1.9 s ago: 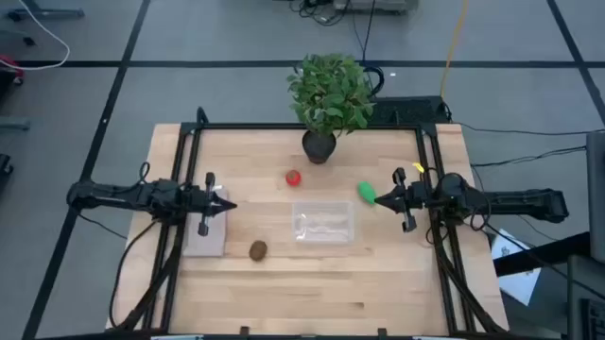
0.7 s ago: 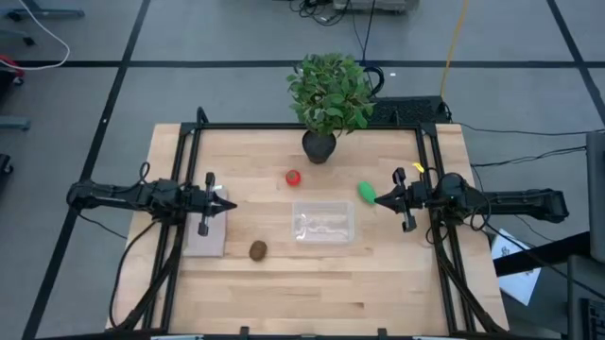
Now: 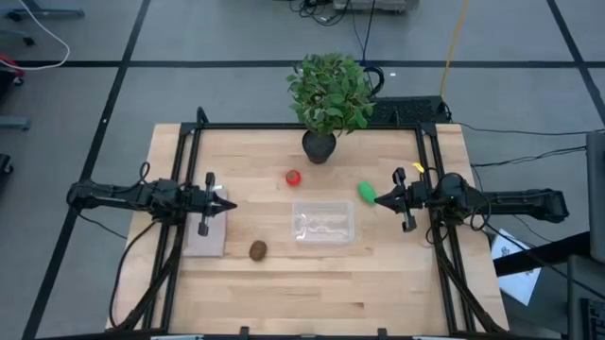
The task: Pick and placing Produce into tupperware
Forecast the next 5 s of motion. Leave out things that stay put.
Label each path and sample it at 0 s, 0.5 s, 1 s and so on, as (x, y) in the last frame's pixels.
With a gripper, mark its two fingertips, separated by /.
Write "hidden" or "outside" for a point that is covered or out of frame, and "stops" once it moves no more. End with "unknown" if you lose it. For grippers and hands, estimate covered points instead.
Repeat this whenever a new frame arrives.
robot's left gripper: (237, 207)/(237, 207) (237, 207)/(237, 207) (237, 205)/(237, 205) (235, 195)/(235, 195) stops
robot's right gripper: (375, 201)/(375, 201) (375, 201)/(375, 201) (375, 200)/(375, 200) (376, 199)/(376, 199) (373, 201)/(373, 201) (370, 198)/(370, 198) (368, 189)/(370, 176) (368, 190)/(371, 172) (369, 171)/(379, 156) (369, 168)/(383, 156) (368, 177)/(378, 161)

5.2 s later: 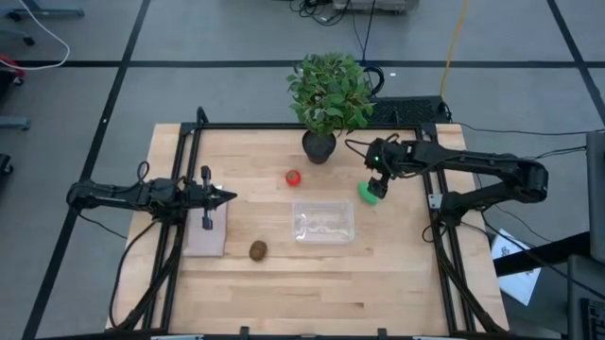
green bottle with yellow cap: (367, 193) (367, 193) (367, 193) (367, 193) (367, 193) (367, 193) (359, 183) (350, 177) (356, 174) (371, 172) (379, 177)
robot's right gripper: (371, 181)/(379, 164) (368, 186)/(381, 174) (363, 193)/(376, 182) (362, 200)/(374, 190) (359, 200)/(369, 190) (359, 198)/(366, 191) (353, 186)/(360, 180) (345, 176)/(350, 168) (348, 175)/(349, 164) (370, 176)/(368, 162) (383, 177)/(382, 163)

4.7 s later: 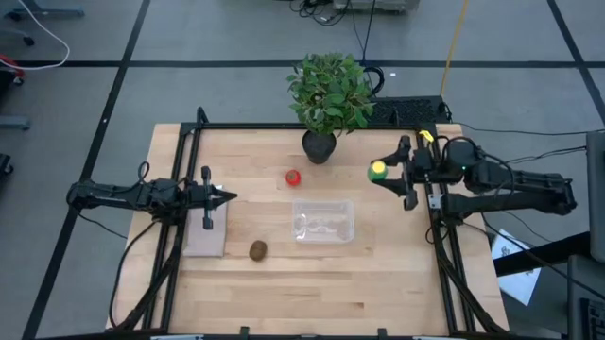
green bottle with yellow cap: (377, 172) (380, 180) (382, 188) (382, 192) (379, 195) (378, 195) (366, 193) (350, 191) (332, 188) (318, 190) (307, 194)
robot's right gripper: (374, 177)/(373, 162) (384, 181)/(383, 167) (380, 194)/(378, 181) (378, 197)/(377, 184) (376, 200)/(375, 187) (376, 200)/(375, 187) (364, 197)/(364, 185) (344, 195)/(345, 182) (330, 192)/(330, 180) (312, 197)/(312, 186) (306, 200)/(305, 188)

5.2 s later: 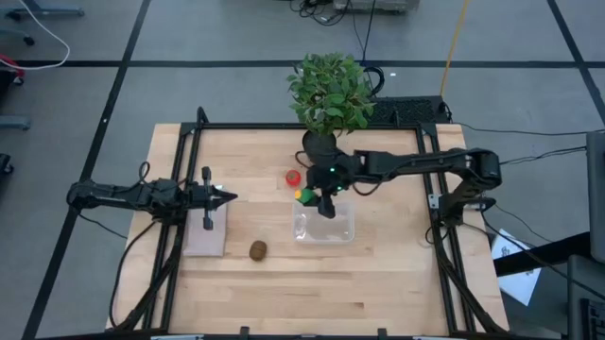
green bottle with yellow cap: (306, 196) (306, 207) (309, 211) (310, 213) (308, 215) stops
robot's right gripper: (305, 203)/(305, 191) (306, 213)/(306, 202) (310, 218)/(309, 206) (311, 220)/(311, 208) (310, 222)/(310, 212) (310, 224)/(310, 213) (310, 226)/(310, 215) (312, 226)/(312, 216) (311, 227)/(311, 216) (309, 228)/(310, 214) (304, 229)/(304, 213)

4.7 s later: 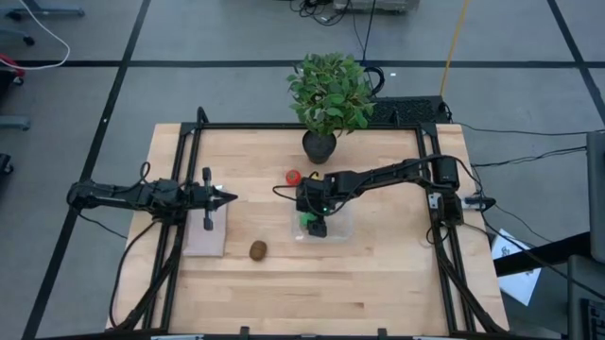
robot's right gripper: (307, 228)/(308, 214) (305, 225)/(305, 209) (301, 220)/(301, 203) (301, 216)/(301, 204) (301, 211)/(301, 210) (297, 206)/(297, 206) (315, 182)/(315, 182) (331, 174)/(331, 174) (361, 165)/(361, 165) (371, 180)/(371, 180) (376, 186)/(376, 186)

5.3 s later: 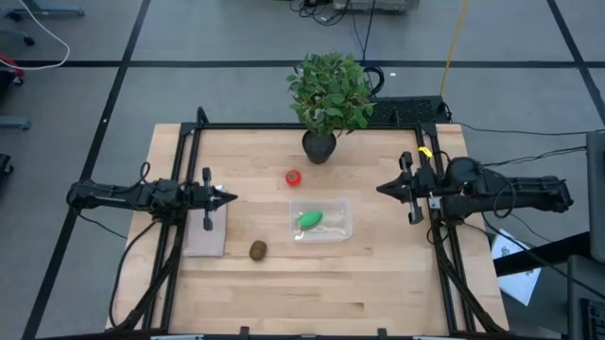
robot's left gripper: (238, 197)/(238, 198) (238, 197)/(238, 198) (238, 197)/(238, 198) (237, 197)/(237, 197) (237, 200)/(237, 208) (234, 191)/(231, 209) (245, 190)/(243, 208) (254, 200)/(252, 217) (254, 214)/(255, 230) (252, 234)/(248, 250) (257, 235)/(251, 252)

